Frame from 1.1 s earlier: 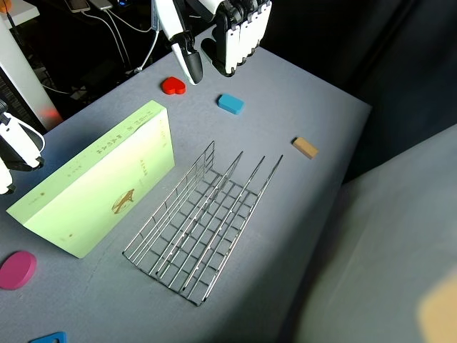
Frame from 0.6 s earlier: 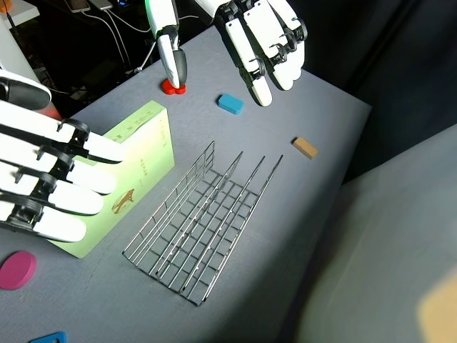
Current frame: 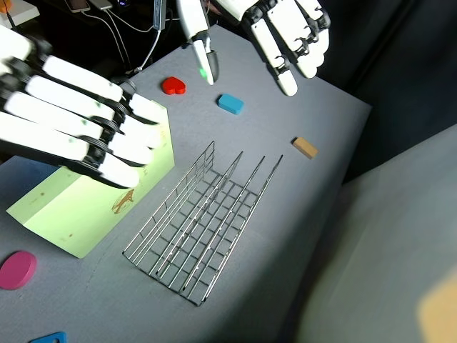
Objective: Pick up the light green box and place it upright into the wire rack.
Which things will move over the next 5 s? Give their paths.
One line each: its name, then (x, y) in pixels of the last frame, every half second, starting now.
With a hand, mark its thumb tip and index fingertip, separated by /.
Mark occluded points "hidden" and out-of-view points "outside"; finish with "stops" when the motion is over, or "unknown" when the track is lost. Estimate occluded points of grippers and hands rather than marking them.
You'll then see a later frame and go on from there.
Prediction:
light green box: (102, 180) (102, 180) (102, 180) (102, 180) (102, 180) (95, 177) (88, 175) (96, 169) (121, 158) (149, 148) (166, 160)
left robot hand: (79, 107)/(160, 119) (85, 115)/(168, 130) (91, 123)/(175, 142) (94, 130)/(179, 151) (94, 137)/(176, 155) (93, 137)/(158, 151) (92, 137)/(141, 147) (93, 113)/(150, 124) (120, 100)/(181, 108) (153, 94)/(214, 98) (167, 117)/(224, 118)
right robot hand: (213, 82)/(292, 94) (221, 79)/(298, 89) (230, 76)/(303, 84) (235, 73)/(306, 81) (236, 73)/(306, 80) (235, 73)/(305, 81) (234, 73)/(303, 81) (228, 73)/(297, 83) (224, 73)/(293, 84) stops

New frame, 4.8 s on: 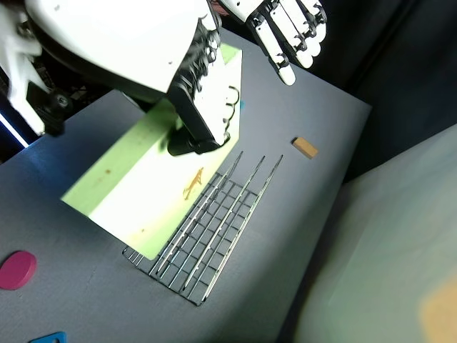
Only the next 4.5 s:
light green box: (161, 153) (173, 172) (178, 184) (179, 192) (180, 199) stops
left robot hand: (163, 109)/(221, 107) (174, 129)/(227, 134) (180, 143)/(229, 150) (182, 153)/(227, 160) (184, 163)/(225, 170) (173, 153)/(241, 165) (116, 152)/(191, 168) (46, 154)/(124, 174) (40, 150)/(102, 173) (33, 147)/(79, 172)
right robot hand: (222, 71)/(290, 84) (222, 72)/(288, 85) (219, 75)/(286, 88) (213, 80)/(283, 93) (208, 84)/(280, 99) (203, 87)/(275, 103) (200, 88)/(268, 104) (198, 89)/(261, 104) (199, 89)/(245, 95) (201, 88)/(229, 87)

